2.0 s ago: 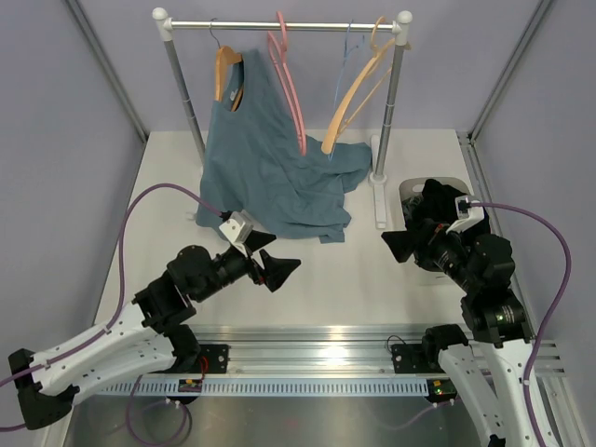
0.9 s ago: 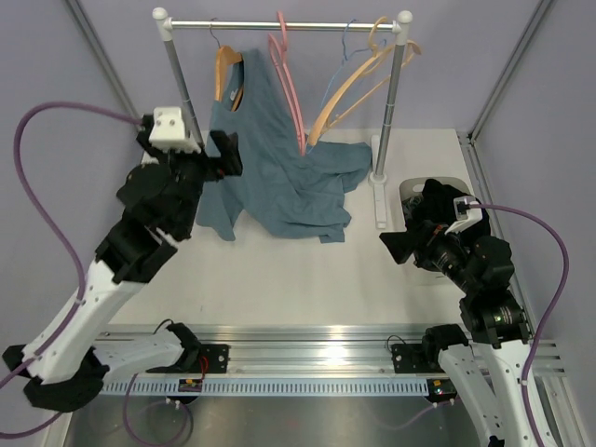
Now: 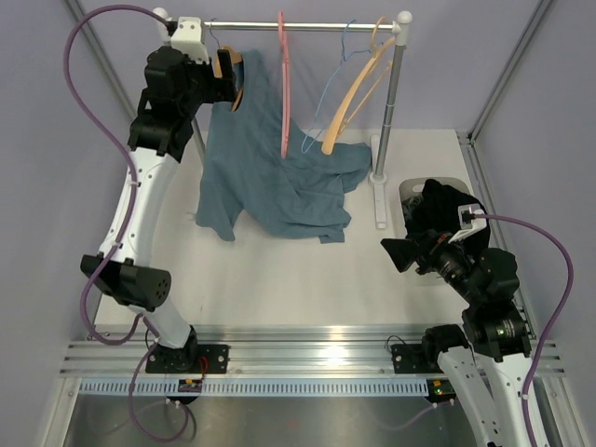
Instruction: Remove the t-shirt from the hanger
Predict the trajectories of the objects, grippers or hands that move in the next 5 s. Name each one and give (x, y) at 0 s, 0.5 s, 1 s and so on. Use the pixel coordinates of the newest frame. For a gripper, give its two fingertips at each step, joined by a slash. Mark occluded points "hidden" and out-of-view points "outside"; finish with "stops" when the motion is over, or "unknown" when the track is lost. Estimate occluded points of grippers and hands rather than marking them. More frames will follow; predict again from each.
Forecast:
blue-grey t-shirt: (272, 164) (272, 164) (270, 166) (270, 166) (264, 164) (251, 171) (235, 208) (211, 250) (219, 293) (220, 310) (226, 310)
wooden hanger with metal hook: (227, 79) (227, 79) (225, 79) (224, 79) (219, 75) (206, 82) (187, 133) (167, 187) (203, 236) (234, 264) (240, 268)
robot's left gripper: (198, 73)/(234, 75) (212, 72)/(232, 73) (218, 66)/(222, 67) (218, 66)/(222, 66) (211, 58)/(214, 59) (199, 58)/(202, 58) (170, 116)/(174, 116) (141, 179)/(145, 179) (183, 226)/(186, 228) (214, 251)/(216, 253) (220, 259)/(222, 262)
robot's right gripper: (384, 240)/(407, 235) (384, 240)/(407, 235) (384, 240)/(407, 235) (384, 240)/(407, 235) (383, 239)/(407, 235) (383, 239)/(407, 235) (376, 244)/(396, 234) (384, 207)/(404, 186) (312, 223)/(335, 185) (274, 265)/(291, 221) (254, 268)/(269, 224)

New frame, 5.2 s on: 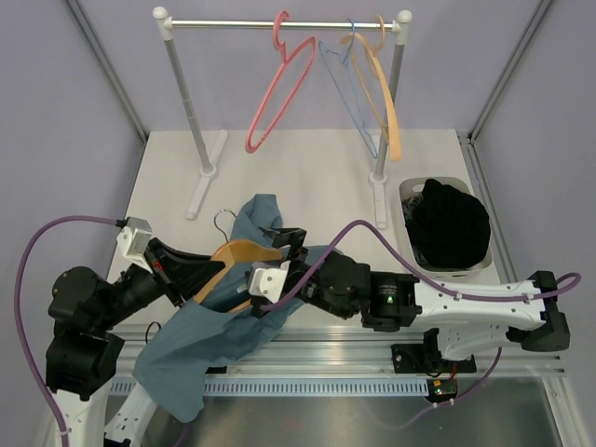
blue-grey t-shirt: (228, 309) (235, 308) (240, 307) (287, 295) (311, 290) (312, 283) (333, 263) (339, 261) (330, 263) (321, 266) (317, 273)
wooden hanger with metal hook: (242, 269) (251, 270) (264, 268) (348, 247) (376, 240) (374, 231) (386, 205) (397, 200) (392, 195) (382, 177) (375, 166)
robot's left gripper: (222, 259)/(224, 261) (225, 261)/(227, 263) (225, 247)/(238, 275) (225, 246)/(236, 282) (210, 258)/(218, 314) (233, 259)/(233, 263) (223, 222)/(223, 222) (214, 219)/(215, 219) (209, 221)/(210, 221) (211, 222)/(211, 222) (237, 221)/(237, 221)
robot's right gripper: (247, 271)/(259, 228) (237, 258)/(245, 231) (254, 253)/(262, 233) (370, 221)/(389, 206) (382, 222)/(401, 207) (365, 218)/(384, 204) (395, 199)/(418, 188) (420, 197)/(443, 187) (419, 200)/(442, 190) (430, 191)/(453, 183) (386, 179)/(400, 174)

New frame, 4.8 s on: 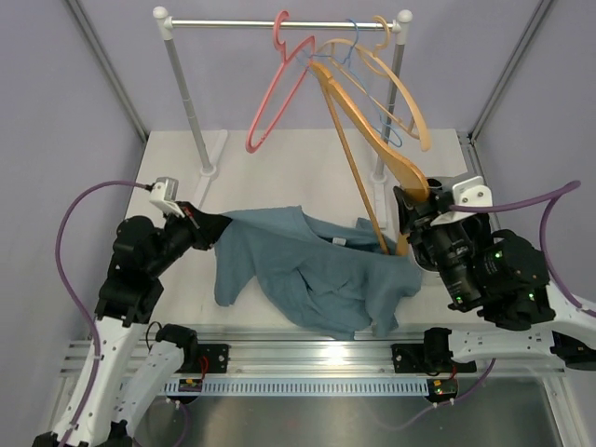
blue-grey t-shirt: (317, 268) (317, 279) (318, 284) stops
wooden hanger with metal hook: (376, 161) (374, 172) (390, 205) (330, 282) (312, 296) (309, 293) (301, 287) (309, 289) (379, 284) (356, 272) (347, 273)
robot's left gripper: (229, 216)/(230, 216) (229, 222)/(251, 223) (197, 217)/(221, 256) (226, 219)/(233, 266) (298, 247)/(298, 277) (310, 283)/(310, 285) (308, 268)/(309, 271) (310, 270)/(310, 273) (287, 277)/(287, 277) (270, 251)/(281, 285) (245, 232)/(264, 269)
robot's right gripper: (397, 186)/(412, 180) (369, 177)/(384, 171) (415, 222)/(424, 212) (338, 285)/(343, 273) (315, 291)/(319, 279) (313, 286)/(318, 274) (308, 302)/(322, 261) (330, 317)/(341, 275) (385, 247)/(395, 234) (371, 235)/(382, 223) (361, 234)/(371, 222)

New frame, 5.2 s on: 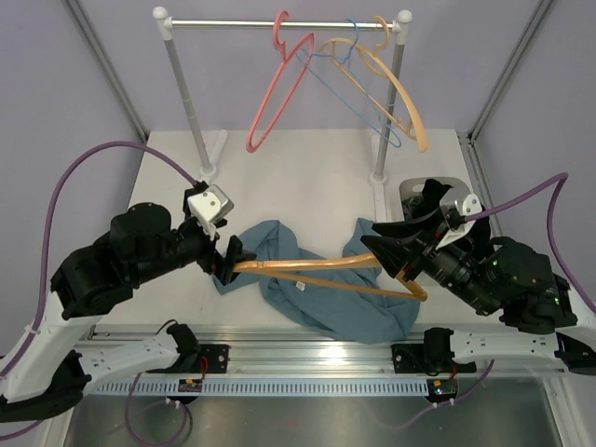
wooden hanger with metal hook: (344, 274) (349, 270) (359, 279) (346, 278) (331, 276) (324, 277) (327, 276) (331, 273) (337, 277) (336, 283) (317, 278)
robot's left gripper: (229, 223)/(257, 254) (195, 201)/(235, 220) (256, 227)/(279, 259) (301, 245)/(308, 283) (314, 246)/(320, 280) (327, 269)/(327, 272) (328, 264)/(329, 267) (331, 262)/(332, 265) (332, 267)/(332, 270) (332, 273)/(332, 276) (310, 273)/(310, 276)
robot's right gripper: (360, 236)/(371, 224) (359, 243)/(370, 230) (356, 244)/(368, 232) (329, 240)/(342, 228) (314, 230)/(327, 219) (312, 226)/(325, 216) (302, 233)/(336, 209) (313, 244)/(344, 218) (318, 273)/(341, 236) (327, 296)/(342, 253) (364, 325)/(365, 274)

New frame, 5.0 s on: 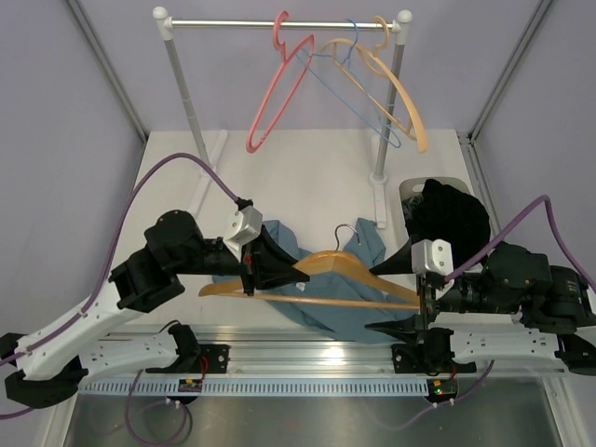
wooden hanger with metal hook: (319, 279) (297, 252) (227, 246) (210, 194) (219, 132) (220, 112) (219, 100) (212, 88) (202, 72) (213, 77) (215, 80)
robot's left gripper: (311, 272)/(311, 275) (293, 245)/(295, 247) (222, 227)/(224, 227) (197, 150)/(199, 150) (218, 111)/(220, 111) (215, 91)/(217, 91) (216, 86)/(219, 86) (217, 98)/(220, 98) (202, 61)/(205, 61) (214, 66)/(216, 67) (213, 64)/(215, 64)
robot's right gripper: (363, 323)/(364, 272) (385, 265)/(410, 230) (425, 228)/(457, 216) (401, 242)/(433, 229) (388, 255)/(415, 237) (385, 259)/(411, 240) (387, 260)/(412, 240) stops

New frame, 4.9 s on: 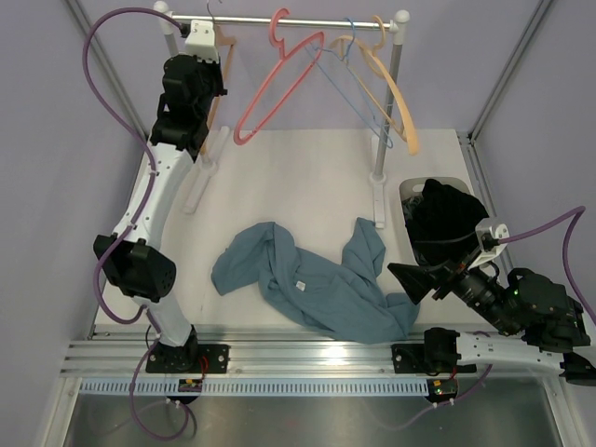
blue-grey t-shirt: (318, 284) (318, 284) (318, 284) (318, 284) (318, 284) (318, 284) (312, 272) (367, 190) (472, 185) (462, 195) (442, 210)
wooden hanger with metal hook: (215, 80) (217, 84) (221, 88) (231, 93) (222, 95) stops
robot's left gripper: (213, 64)/(215, 64) (212, 65)/(214, 65) (215, 72)/(221, 73) (185, 89)/(223, 90) (179, 174)/(213, 175) (222, 230)/(247, 236) (229, 232)/(251, 238) (262, 232)/(282, 240) (294, 253)/(317, 262) (289, 241)/(311, 252) (280, 241)/(301, 253)
robot's right gripper: (389, 263)/(412, 242) (388, 265)/(411, 243) (387, 267)/(410, 244) (376, 256)/(407, 237) (302, 264)/(335, 248) (300, 311)/(327, 295) (320, 275)/(320, 275) (395, 165)/(395, 165) (526, 121)/(526, 121) (522, 128)/(522, 128) (466, 199)/(466, 199)

